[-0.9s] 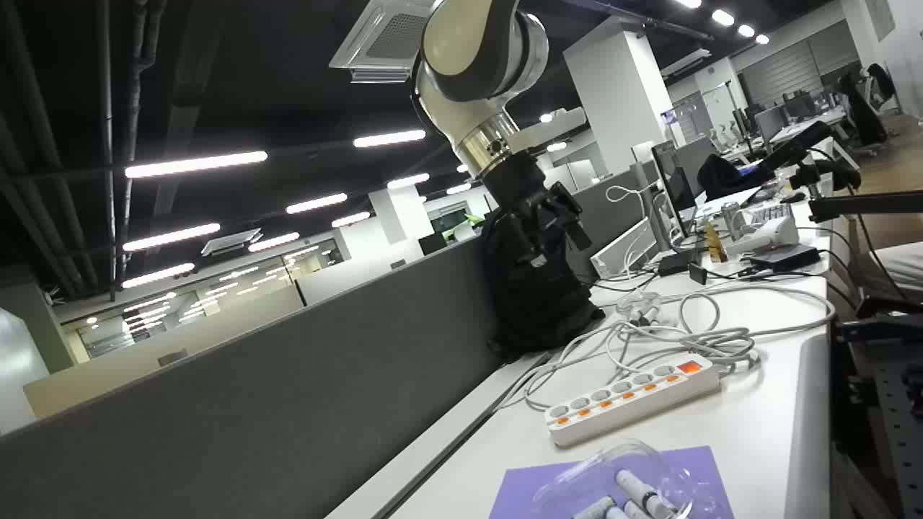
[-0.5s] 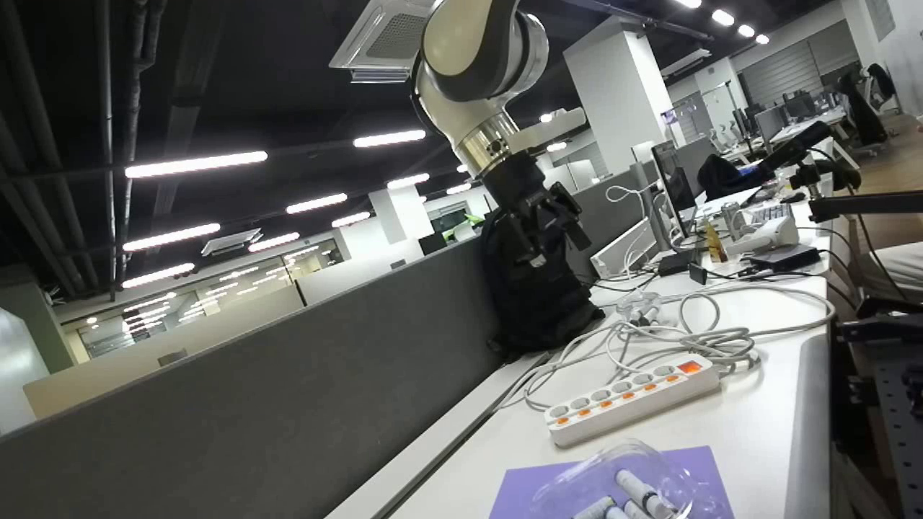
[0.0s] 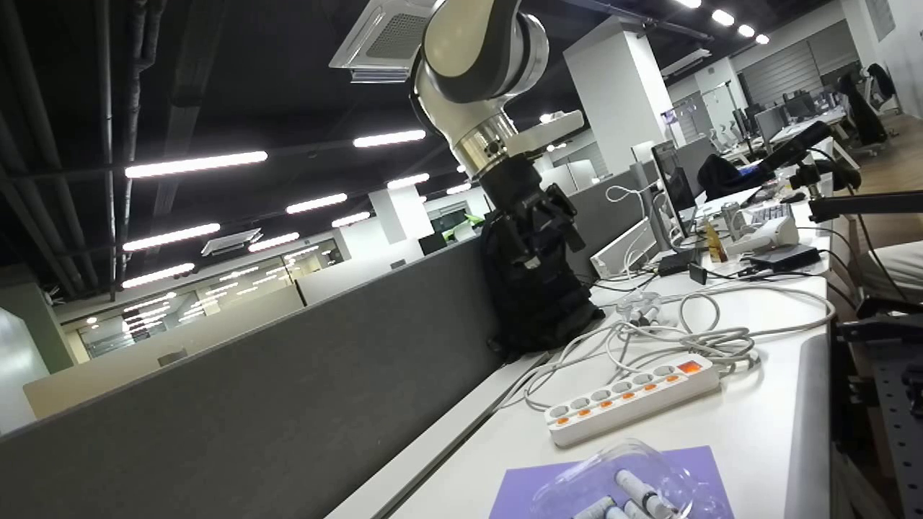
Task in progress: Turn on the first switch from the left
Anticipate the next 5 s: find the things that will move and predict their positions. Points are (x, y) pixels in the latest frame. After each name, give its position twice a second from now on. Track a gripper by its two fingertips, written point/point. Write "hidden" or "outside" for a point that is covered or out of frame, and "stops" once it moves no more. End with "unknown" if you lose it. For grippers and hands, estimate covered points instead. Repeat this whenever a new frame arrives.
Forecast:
black robot gripper: (538, 277)/(580, 249) (535, 307)/(572, 287) (533, 337)/(564, 324) (531, 364)/(557, 357) (532, 380)/(550, 375) (534, 397)/(544, 393) (537, 411)/(542, 408) (545, 415)/(550, 412) (553, 420)/(559, 417) (556, 421)/(562, 418) (560, 423)/(566, 420)

